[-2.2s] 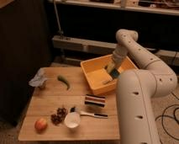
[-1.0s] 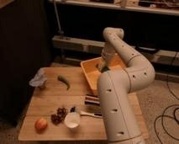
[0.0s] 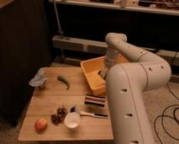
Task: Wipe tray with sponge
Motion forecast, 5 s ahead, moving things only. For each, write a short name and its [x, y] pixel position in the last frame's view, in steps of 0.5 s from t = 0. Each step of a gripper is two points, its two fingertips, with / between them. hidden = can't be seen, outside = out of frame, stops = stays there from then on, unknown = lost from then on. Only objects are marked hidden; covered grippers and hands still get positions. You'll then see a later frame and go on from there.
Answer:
green and yellow sponge: [105, 76] [111, 74] [114, 70] [110, 68] [104, 71] [106, 73] [110, 70] [110, 68] hidden hidden hidden
robot's right gripper: [105, 75]/[106, 75] [111, 73]/[111, 73] [113, 69]/[114, 69] [109, 67]/[110, 67] [104, 70]/[104, 70] [103, 75]/[104, 75] [110, 70]/[111, 69] [111, 67]/[111, 67] [103, 69]/[103, 69] [93, 73]/[93, 73] [99, 75]/[100, 75]

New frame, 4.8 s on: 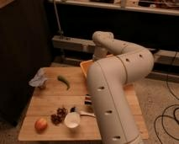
green and yellow sponge: hidden [107, 76] [109, 71] [102, 71] [100, 75] [103, 76] [106, 74] [102, 75] [102, 76] [96, 78] [103, 78]
robot's right gripper: [94, 74]/[95, 74] [106, 76]/[107, 75] [109, 71]/[109, 71] [101, 70]/[101, 69] [98, 76]/[98, 75] [104, 75]/[105, 74] [105, 73]/[106, 73] [102, 74]/[102, 73] [100, 74]/[101, 74] [95, 76]/[95, 76] [102, 79]/[102, 78]

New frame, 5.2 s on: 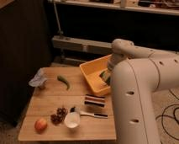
green and yellow sponge: [106, 78] [107, 73] [106, 75] [104, 76] [106, 76] [109, 73] [107, 69] [102, 69] [99, 72] [98, 77] [97, 81]
robot's right gripper: [105, 77]/[106, 76] [106, 72]/[107, 72] [100, 72]/[101, 72] [97, 75]/[98, 75] [104, 75]/[104, 75] [108, 73]/[109, 72] [105, 68]/[105, 67] [99, 68]/[100, 68] [95, 71]/[95, 71] [92, 78]/[92, 77] [96, 80]/[97, 79]

